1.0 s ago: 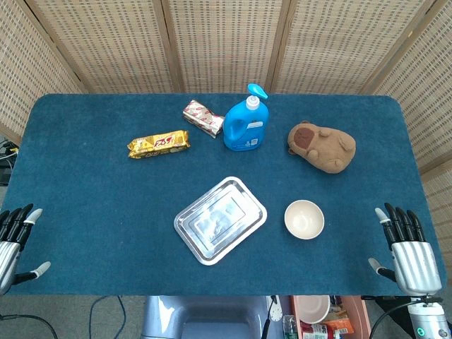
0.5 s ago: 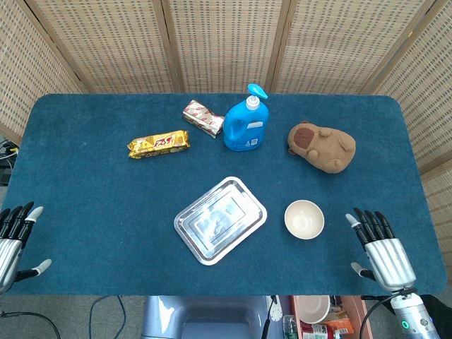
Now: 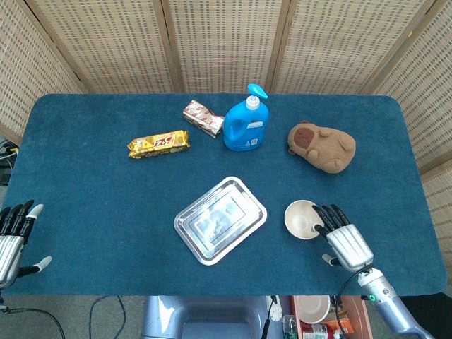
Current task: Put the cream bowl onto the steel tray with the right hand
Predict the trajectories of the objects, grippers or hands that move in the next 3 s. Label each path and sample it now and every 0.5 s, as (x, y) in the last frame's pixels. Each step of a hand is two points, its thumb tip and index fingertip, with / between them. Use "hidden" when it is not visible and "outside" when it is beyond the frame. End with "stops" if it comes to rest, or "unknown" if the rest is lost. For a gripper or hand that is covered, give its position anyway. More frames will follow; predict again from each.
cream bowl: (304, 220) (299, 217) (286, 211) (244, 213) (221, 217) stops
left robot hand: (51, 258)/(42, 205) (51, 254)/(43, 202) (52, 251)/(44, 199) (50, 248)/(41, 197) (49, 248)/(40, 196) (51, 250)/(42, 198) (53, 252)/(46, 200)
right robot hand: (323, 256)/(315, 228) (303, 244)/(296, 224) (291, 234)/(286, 219) (251, 230)/(246, 218) (229, 232)/(224, 222) (264, 231)/(254, 207) (311, 228)/(296, 188)

